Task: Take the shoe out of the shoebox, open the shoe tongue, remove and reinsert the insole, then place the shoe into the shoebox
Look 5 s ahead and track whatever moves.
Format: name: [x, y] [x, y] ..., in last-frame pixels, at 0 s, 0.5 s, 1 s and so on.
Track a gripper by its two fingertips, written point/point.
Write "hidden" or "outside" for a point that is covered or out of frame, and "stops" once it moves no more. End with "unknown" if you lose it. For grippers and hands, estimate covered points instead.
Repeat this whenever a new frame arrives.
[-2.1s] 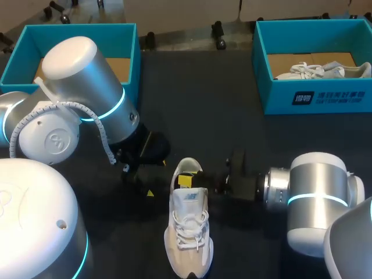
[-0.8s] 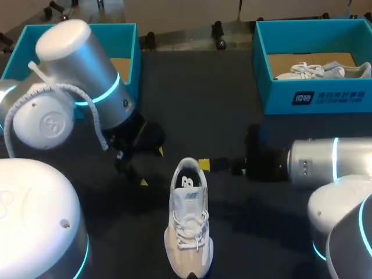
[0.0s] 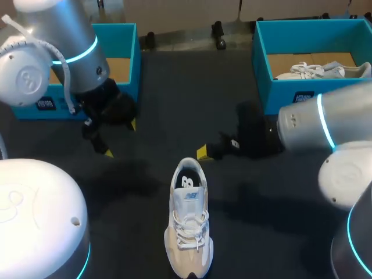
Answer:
robot's left gripper: [130, 131]/[111, 155] [129, 125]/[108, 148] [118, 109]/[95, 129] [115, 105]/[91, 124] [111, 103]/[86, 120] [104, 99]/[77, 114] stops
robot's right gripper: [198, 156]/[198, 156] [194, 151]/[194, 151] [184, 156]/[184, 156] [179, 163]/[179, 163] [179, 167]/[179, 167] [179, 175]/[179, 175] [179, 181]/[179, 181] [180, 188]/[180, 188] [182, 189]/[182, 189] [190, 183]/[190, 183] [187, 188]/[187, 188]

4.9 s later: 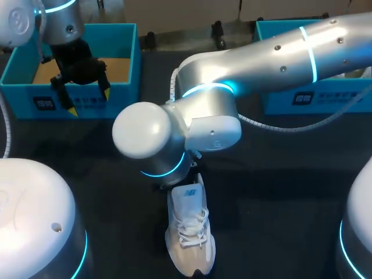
robot's right gripper: [187, 188]/[187, 188] [182, 192]/[182, 192] [181, 192]/[181, 192] [180, 186]/[180, 186] [176, 191]/[186, 190] [166, 198]/[196, 197] [166, 196]/[200, 193] [166, 193]/[200, 191] [161, 199]/[197, 195] [160, 215]/[191, 209] [180, 206]/[187, 205]

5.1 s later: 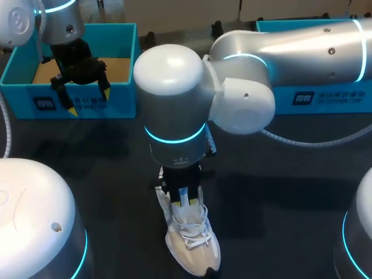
robot's right gripper: [181, 204]/[188, 203] [185, 202]/[193, 201] [183, 195]/[191, 193] [185, 190]/[194, 187] [172, 180]/[191, 163] [179, 185]/[189, 157] [180, 177]/[176, 146] [177, 173]/[167, 146] [178, 179]/[168, 152] [177, 180]/[167, 155] [175, 182]/[167, 160]

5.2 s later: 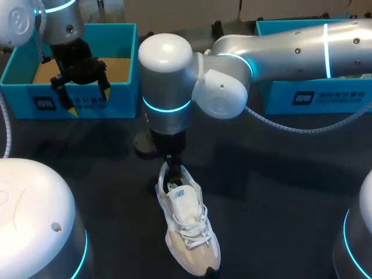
white sneaker: [187, 219] [188, 211] [206, 183] [225, 169] [245, 155] [281, 135] [303, 124] [317, 105] [333, 76] [349, 51] [360, 39]
robot's right gripper: [174, 178]/[169, 163] [172, 169]/[171, 166] [191, 140]/[190, 136] [203, 125]/[202, 121] [226, 114]/[225, 110] [263, 87]/[261, 84] [276, 85]/[274, 81] [302, 54]/[300, 51] [320, 25]/[318, 22] [320, 24]/[318, 21] [336, 12]/[335, 9]

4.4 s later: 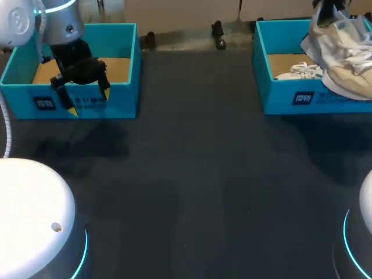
white sneaker: [346, 53] [358, 41] [365, 31] [369, 21] [364, 17] [357, 14] [350, 14] [338, 15] [329, 11] [322, 12] [317, 20]
robot's left gripper: [104, 99]/[77, 114] [104, 99]/[77, 114] [104, 99]/[77, 114] [104, 99]/[77, 114] [104, 99]/[77, 114] [104, 99]/[77, 114] [104, 99]/[77, 114] [104, 99]/[77, 114] [104, 99]/[77, 114] [90, 81]/[70, 99] [77, 68]/[71, 86]
robot's right gripper: [320, 24]/[318, 21] [329, 16]/[328, 13] [346, 1]/outside outside [359, 4]/[358, 1] outside [366, 2]/outside outside [369, 10]/outside [358, 18]/[362, 18] [352, 25]/[356, 25]

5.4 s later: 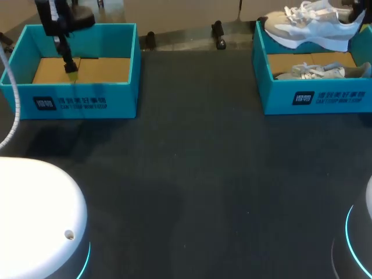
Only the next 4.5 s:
white sneaker: [314, 27] [318, 32] [320, 34] [323, 33] [326, 32] [327, 33] [328, 35] [329, 39] [328, 35] [325, 36]
robot's left gripper: [68, 62]/[75, 78] [54, 58]/[73, 66] [50, 55]/[76, 57] [26, 47]/[57, 49] [21, 49]/[53, 52] stops
robot's right gripper: [353, 31]/[358, 31] [357, 38]/[361, 38] [361, 38]/[365, 37] [367, 32]/[371, 32] [370, 33]/outside [370, 34]/outside [369, 36]/outside [371, 38]/outside [371, 34]/outside [370, 34]/outside

